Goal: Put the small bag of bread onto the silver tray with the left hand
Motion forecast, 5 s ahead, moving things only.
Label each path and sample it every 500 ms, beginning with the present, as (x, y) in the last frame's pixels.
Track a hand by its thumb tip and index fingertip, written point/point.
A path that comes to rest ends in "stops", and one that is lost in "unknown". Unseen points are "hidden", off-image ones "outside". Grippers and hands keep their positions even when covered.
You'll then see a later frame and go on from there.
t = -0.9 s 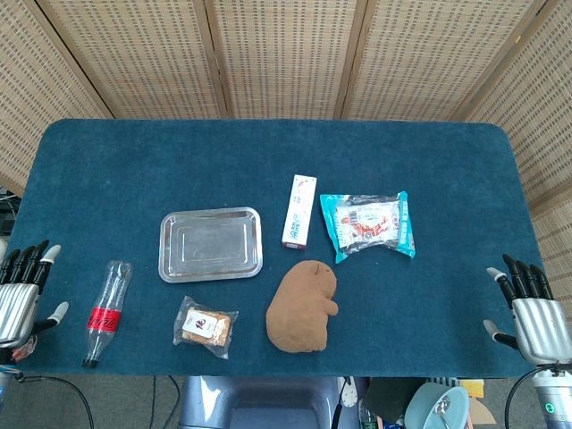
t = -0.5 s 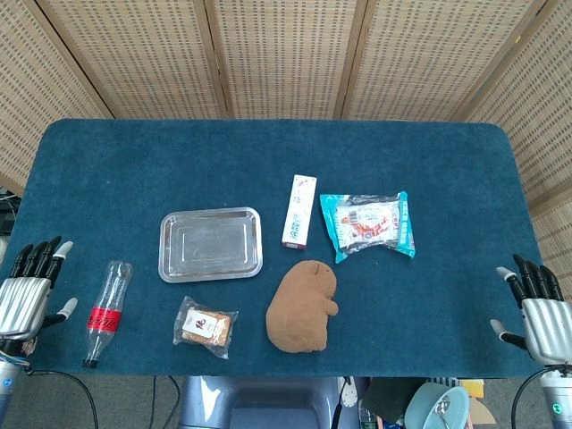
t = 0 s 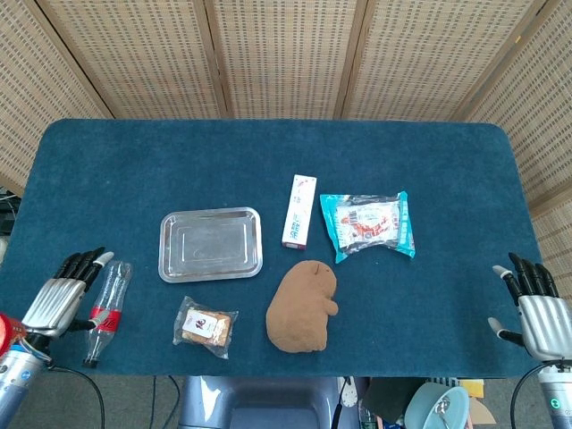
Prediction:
small bag of bread: (206, 327) (206, 327) (206, 327) (206, 327) (201, 334) (198, 333) (194, 302) (188, 269) (187, 258) (187, 253) (187, 253)
left robot hand: (107, 312)/(113, 254) (145, 334)/(161, 276) (173, 349)/(196, 292) (183, 348)/(206, 296) (184, 337)/(200, 311) (183, 332)/(197, 313) (178, 303)/(192, 283) (171, 270)/(184, 246) (162, 251)/(172, 204) (130, 256)/(137, 198) (78, 291)/(80, 231)
right robot hand: (489, 319)/(493, 266) (492, 317)/(498, 265) (495, 316)/(501, 265) (495, 318)/(501, 266) (494, 320)/(499, 269) (493, 322)/(498, 270) (493, 326)/(500, 274) (492, 336)/(498, 285) (498, 337)/(506, 286) (499, 328)/(508, 277) (488, 319)/(494, 268)

